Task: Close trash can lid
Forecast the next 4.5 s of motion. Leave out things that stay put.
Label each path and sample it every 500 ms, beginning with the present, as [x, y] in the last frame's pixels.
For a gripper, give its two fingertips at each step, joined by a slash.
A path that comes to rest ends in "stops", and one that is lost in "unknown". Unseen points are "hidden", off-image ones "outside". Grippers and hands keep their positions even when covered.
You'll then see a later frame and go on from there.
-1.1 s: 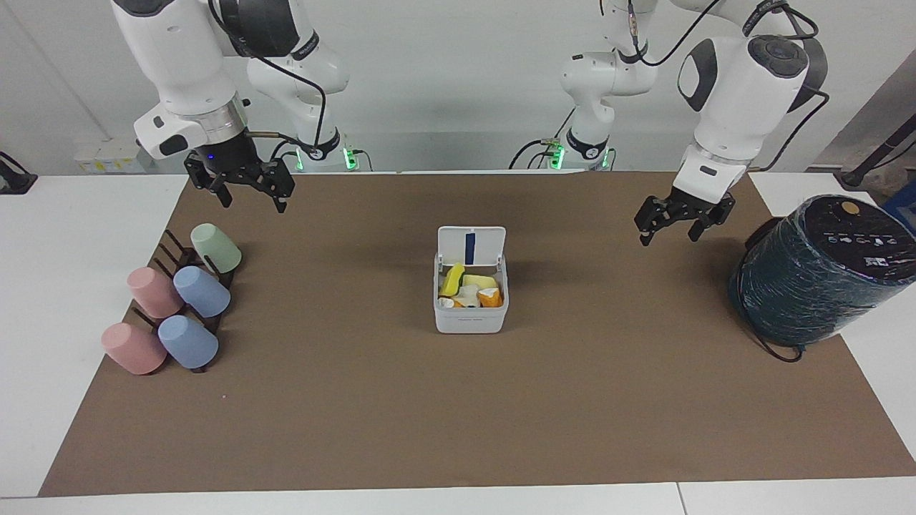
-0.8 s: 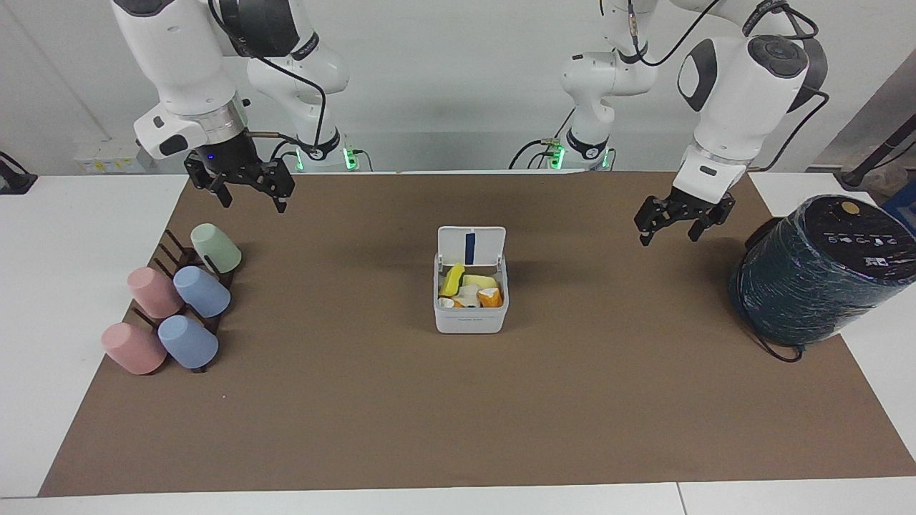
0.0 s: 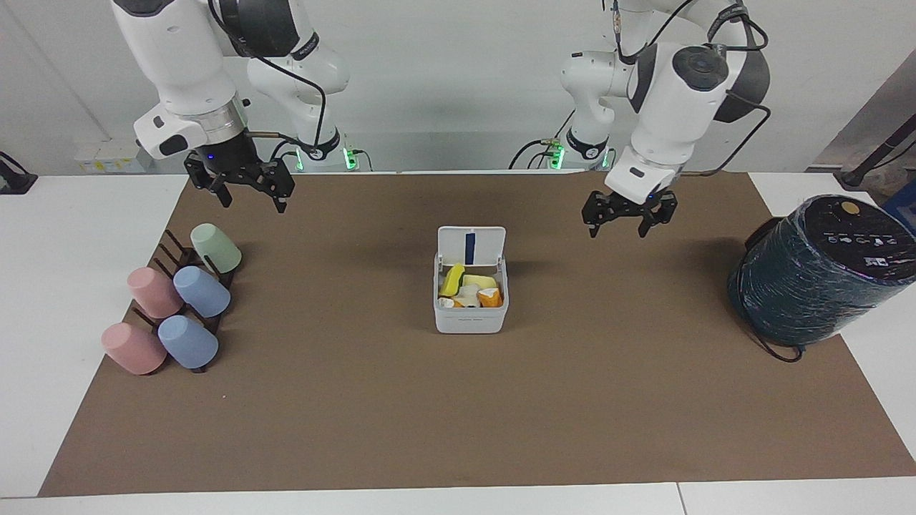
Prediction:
white trash can lid: [471, 246] [471, 246] [471, 246] [470, 254] [469, 256] [469, 267] [469, 279] stops
right gripper: [593, 236]/[641, 236] [504, 199]/[548, 200] [497, 196]/[538, 197] [469, 242]/[478, 244] [465, 253]/[469, 255] [467, 265]/[471, 266] [462, 283]/[467, 285] [477, 285]/[481, 286] [584, 279]/[588, 280] [670, 257]/[676, 259]

